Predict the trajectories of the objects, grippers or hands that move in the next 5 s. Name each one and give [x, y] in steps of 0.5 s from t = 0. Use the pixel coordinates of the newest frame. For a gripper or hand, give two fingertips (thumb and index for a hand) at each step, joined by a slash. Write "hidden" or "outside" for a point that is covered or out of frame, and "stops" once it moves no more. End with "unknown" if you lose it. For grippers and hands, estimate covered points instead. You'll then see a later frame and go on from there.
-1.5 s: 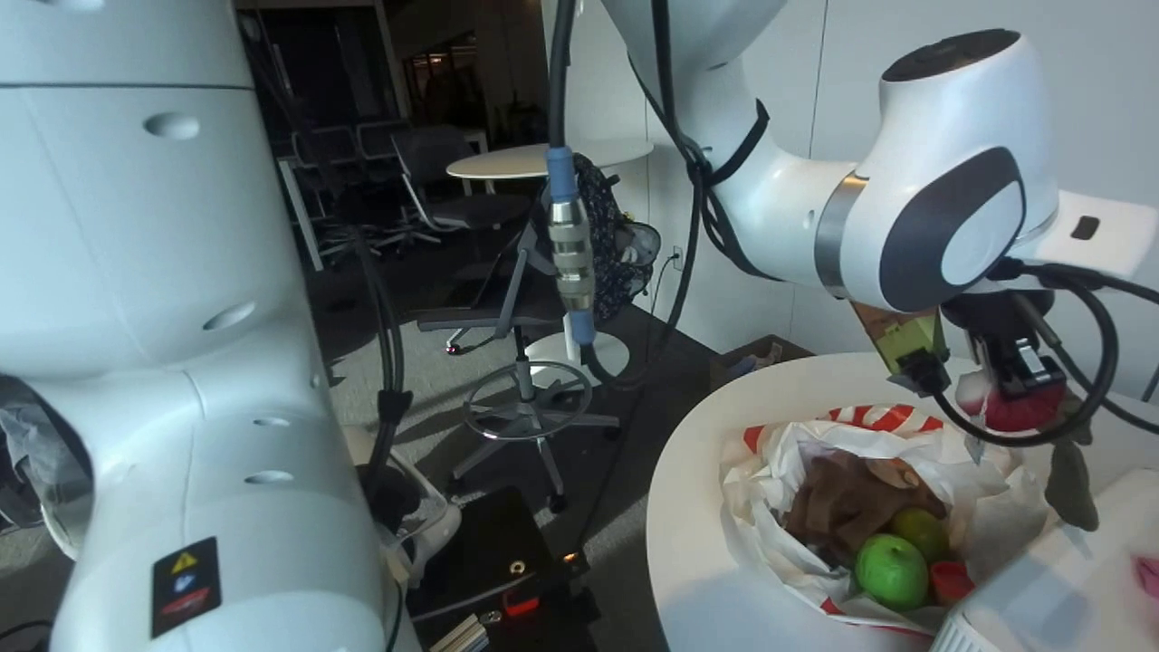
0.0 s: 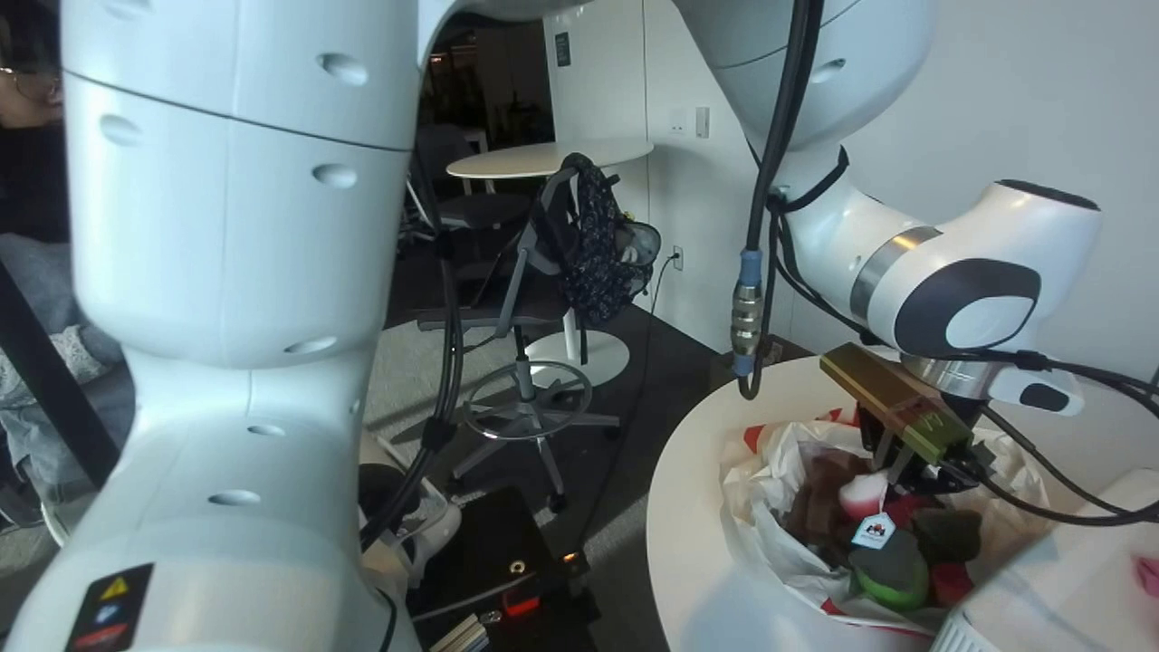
red plush radish with green leaves: [900, 522] [899, 516] [899, 511] [886, 542] [876, 567] stops
pink cloth: [1148, 576] [1148, 576] [1148, 576] [1148, 576] [1148, 576] [1148, 576] [1150, 576] [1150, 573] [1146, 566] [1142, 560] [1090, 501]
human hand: outside outside [138, 286]/[159, 308] [113, 296]/[137, 320] [91, 313]/[110, 334] [107, 350]/[124, 366] [127, 387]/[144, 403] [111, 373]/[127, 392] [77, 327]/[97, 348] [44, 282]/[66, 304] outside
gripper: [886, 500]/[878, 492] [864, 497]/[856, 489] [866, 511]/[845, 490] [928, 467]/[878, 414] [1082, 459]/[1009, 393] outside outside outside outside outside outside

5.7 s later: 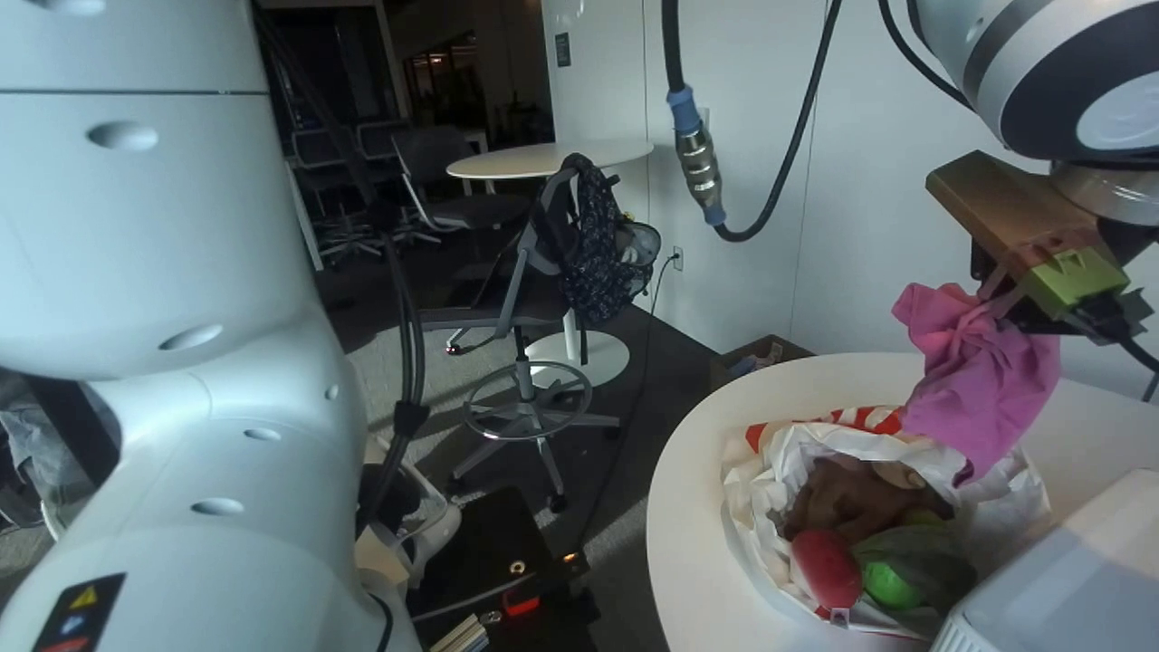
pink cloth: [978, 375] [876, 448] [840, 487] [846, 509] [851, 525] stops
human hand: outside outside outside outside outside [159, 280]/[179, 304] [93, 274]/[117, 295] [36, 266]/[58, 290] outside [159, 344]/[179, 362] [158, 337]/[177, 355]
gripper: [988, 334]/[980, 325] [884, 403]/[878, 394] [820, 462]/[815, 454] [849, 473]/[843, 466] [863, 511]/[857, 503] [874, 507]/[858, 492] [944, 459]/[897, 410] [990, 474]/[935, 403] [977, 499]/[923, 424] [982, 550]/[924, 477] [999, 555]/[937, 486]

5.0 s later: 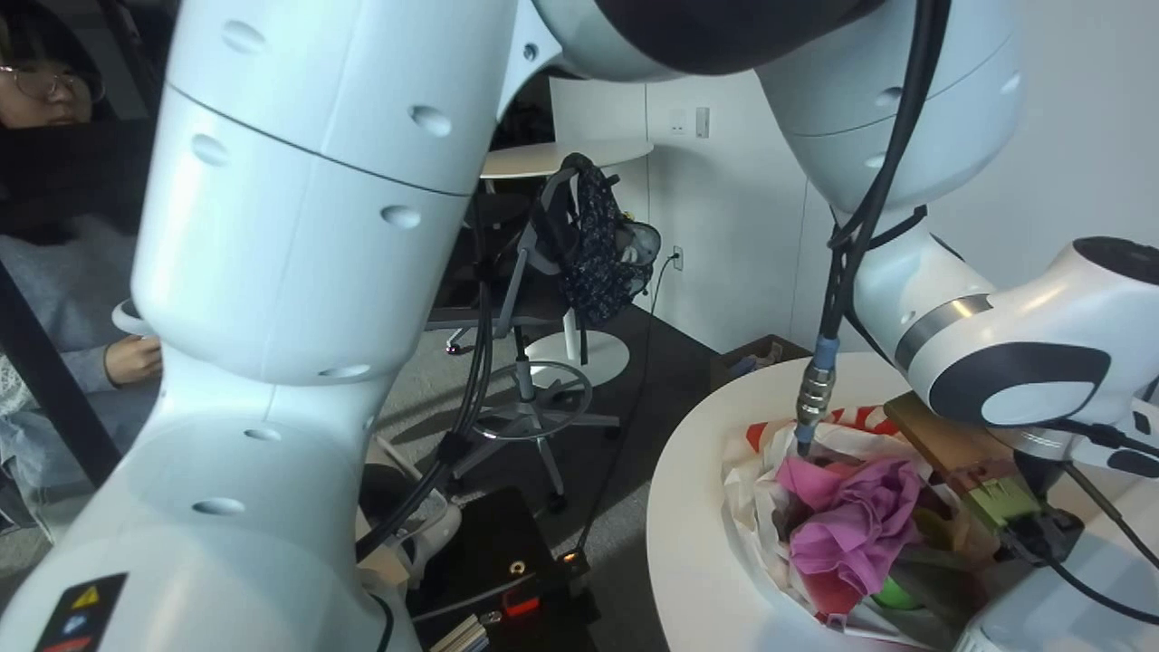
translucent plastic bin: [1090, 596] [1107, 604] [1122, 611] [1132, 617] [1142, 626] hidden [1143, 623] [1144, 624] [1149, 632] hidden hidden
human hand: [158, 337]/[177, 355] [159, 344]/[179, 361] [169, 355]/[187, 374] [169, 354]/[187, 369] [165, 347]/[182, 366] [158, 337]/[175, 366] [154, 345]/[171, 370] [167, 368]/[184, 388] [175, 378]/[191, 398] [173, 366]/[189, 386] [169, 349]/[184, 370]
gripper: [999, 555]/[937, 486] [1046, 578]/[969, 509] [1028, 592]/[955, 523] [1027, 611]/[968, 553] [1022, 592]/[1005, 575] [1020, 608]/[1009, 596] [1025, 614]/[1018, 608] [1011, 614]/[974, 576] [1062, 635]/[989, 563] [1049, 638]/[1006, 594] [1044, 625]/[1042, 623]

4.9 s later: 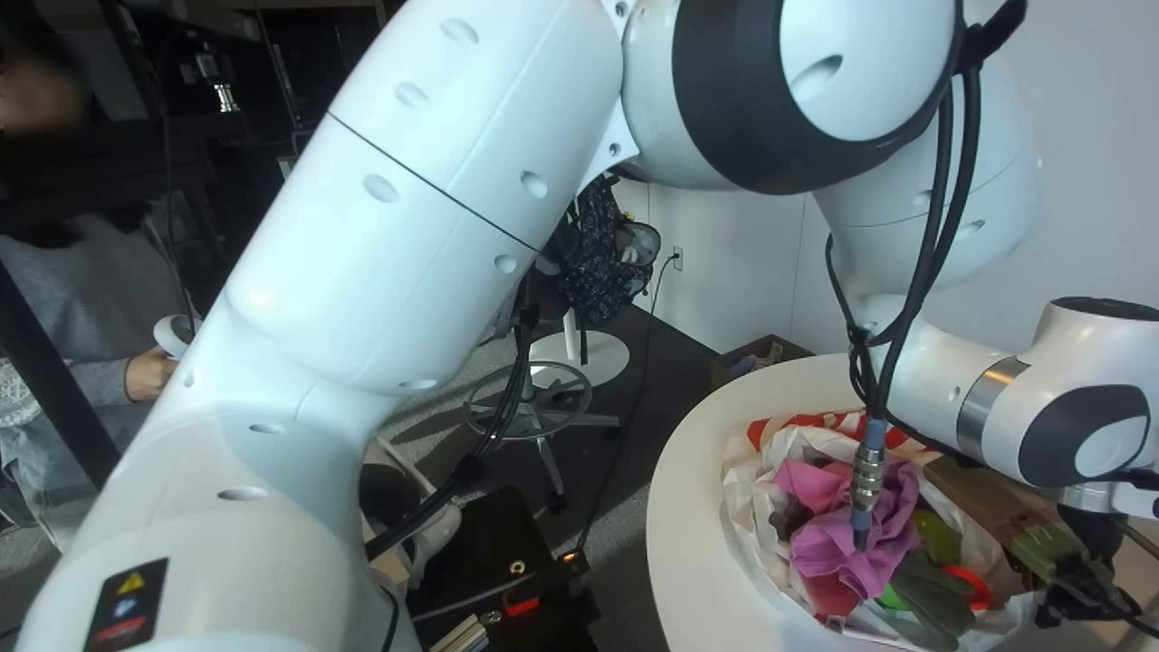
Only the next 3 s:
red plush radish with green leaves: [878, 589] [847, 578] [815, 567] [822, 528] [814, 557] [813, 576] [813, 589]
pink cloth: [851, 522] [835, 511] [819, 500] [808, 471] [809, 488] [810, 498] [811, 503]
white and red plastic bag: [880, 532] [889, 536] [898, 540] [900, 523] [889, 539] [889, 549] [891, 556]
green toy fruit: [898, 583] [878, 583] [858, 583] hidden hidden hidden [864, 576]
brown plush toy: hidden hidden [891, 525] [893, 500] [882, 517] [878, 526] [876, 531]
yellow toy fruit: [933, 538] hidden hidden hidden hidden hidden [920, 572]
human hand: [170, 350]/[185, 369] [164, 343]/[181, 370] [158, 337]/[177, 371] [169, 364]/[186, 387] [164, 337]/[188, 369] [137, 314]/[173, 341] [116, 297]/[159, 321]
gripper: [1045, 624]/[1038, 617] [1022, 648]/[1022, 647] [955, 623]/[954, 623] [979, 559]/[978, 558] [937, 601]/[937, 601] [952, 589]/[949, 586] [1025, 596]/[968, 553]

